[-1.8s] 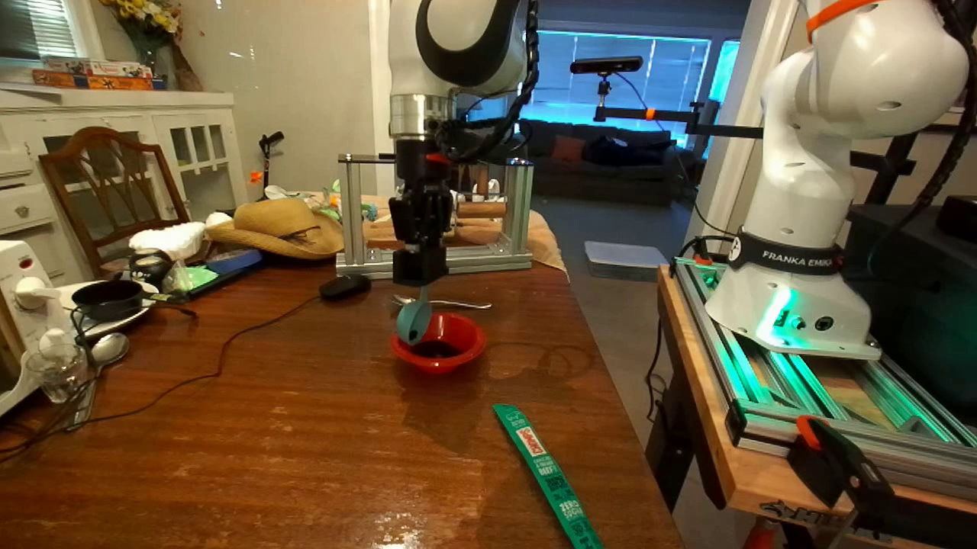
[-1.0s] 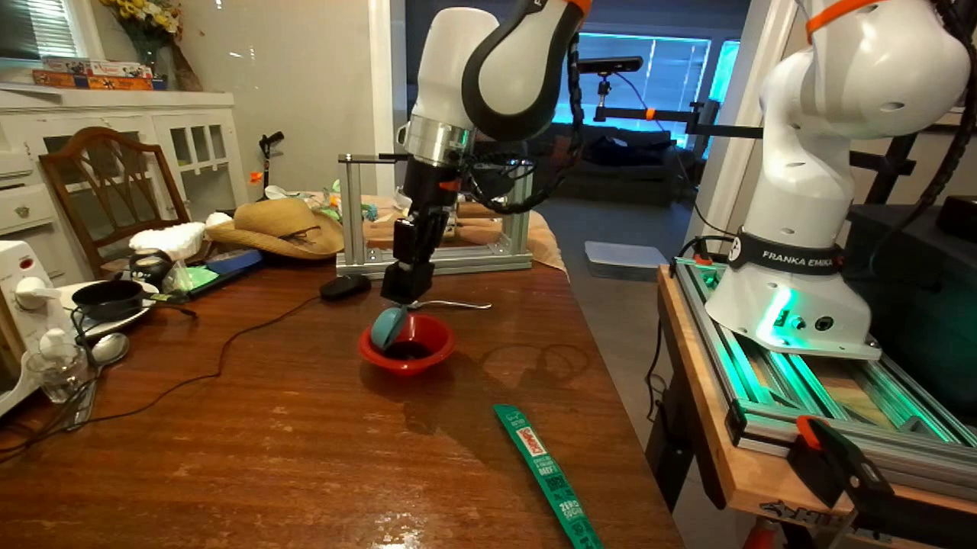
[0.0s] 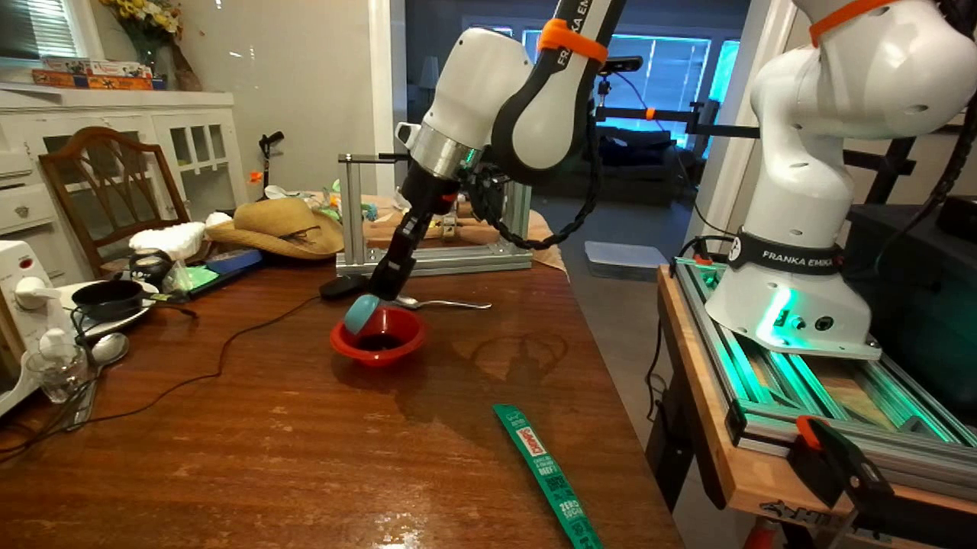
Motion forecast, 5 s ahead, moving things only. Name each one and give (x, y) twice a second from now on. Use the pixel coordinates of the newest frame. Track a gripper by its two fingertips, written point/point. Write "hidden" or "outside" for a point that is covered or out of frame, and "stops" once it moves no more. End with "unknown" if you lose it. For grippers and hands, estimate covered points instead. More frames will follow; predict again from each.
red bowl: (377, 337) (361, 335) stops
gripper: (397, 269)/(390, 281) (381, 272)/(374, 285) (383, 281)/(376, 295) (399, 290)/(393, 305) (400, 275)/(393, 290) (403, 275)/(397, 290) (406, 284)/(400, 298) (403, 268)/(394, 282) (408, 273)/(398, 287) (391, 255)/(380, 270) (399, 255)/(386, 269)

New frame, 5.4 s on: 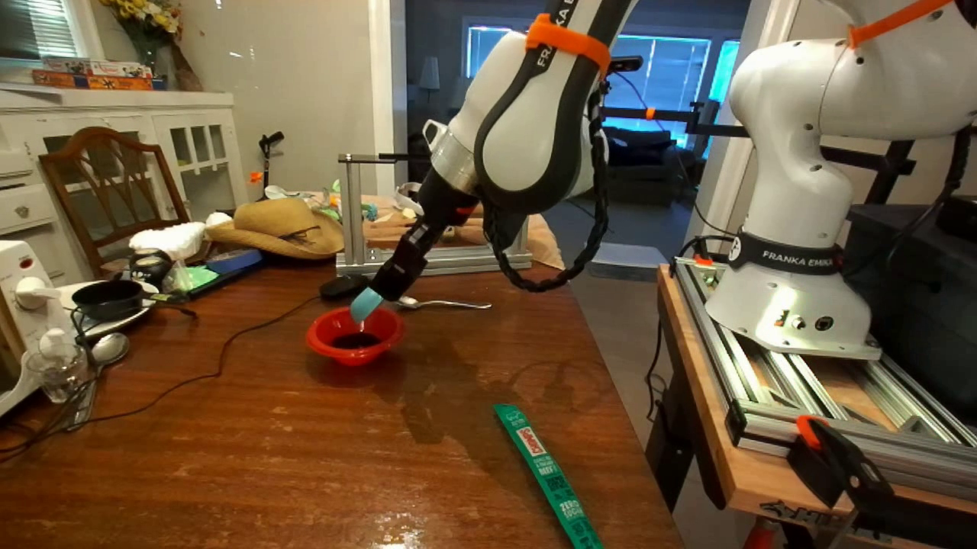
teal scoop with black block handle: (380, 293) (356, 277) (379, 250) (398, 228) (413, 208) (427, 188) (429, 183) (425, 184) (420, 186) (409, 176) (405, 169)
gripper: (408, 269)/(396, 282) (388, 254)/(374, 262) (402, 221)/(385, 222) (428, 213)/(407, 210) (441, 190)/(415, 184) (455, 165)/(430, 160) (444, 161)/(419, 156) (437, 166)/(414, 162) (435, 168)/(412, 165) (426, 162)/(403, 158) (418, 151)/(396, 147)

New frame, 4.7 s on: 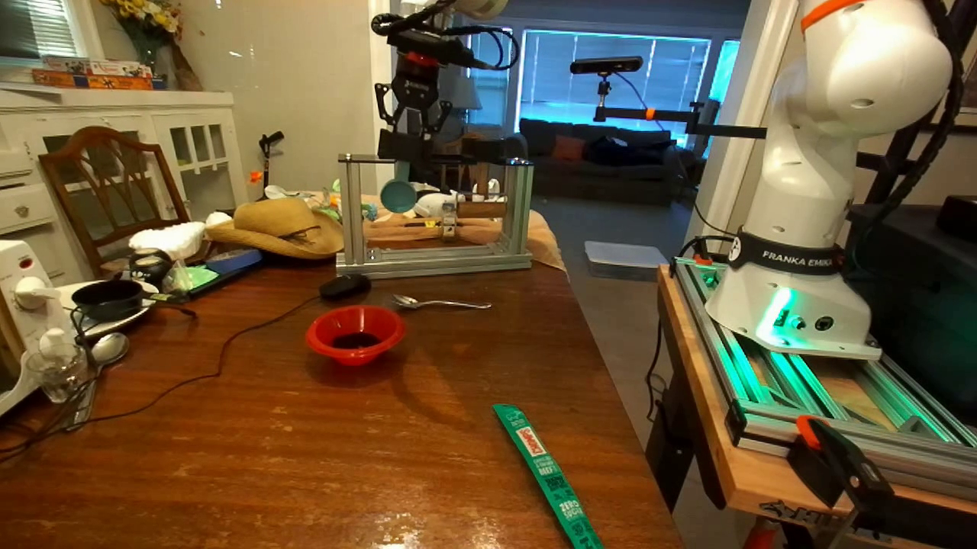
gripper: (418, 153)/(395, 148) (421, 149)/(399, 145) (420, 142)/(398, 138) (419, 142)/(398, 140) (415, 143)/(394, 141) (414, 149)/(393, 147) (414, 150)/(393, 148) (414, 149)/(394, 148) (414, 149)/(393, 148) (419, 145)/(378, 143) (416, 134)/(374, 131)

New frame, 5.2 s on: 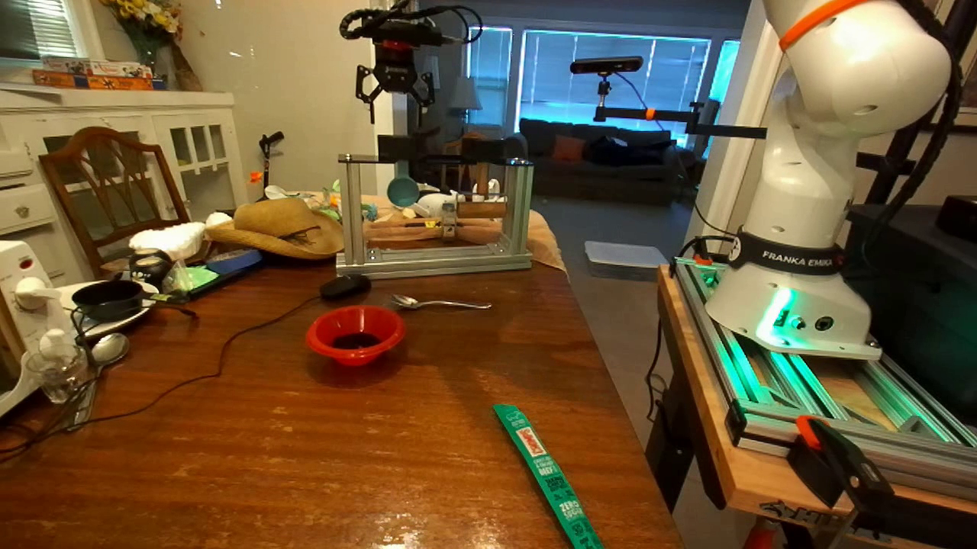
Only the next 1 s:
gripper: (418, 126)/(376, 124) (428, 126)/(386, 129) (439, 138)/(401, 143)

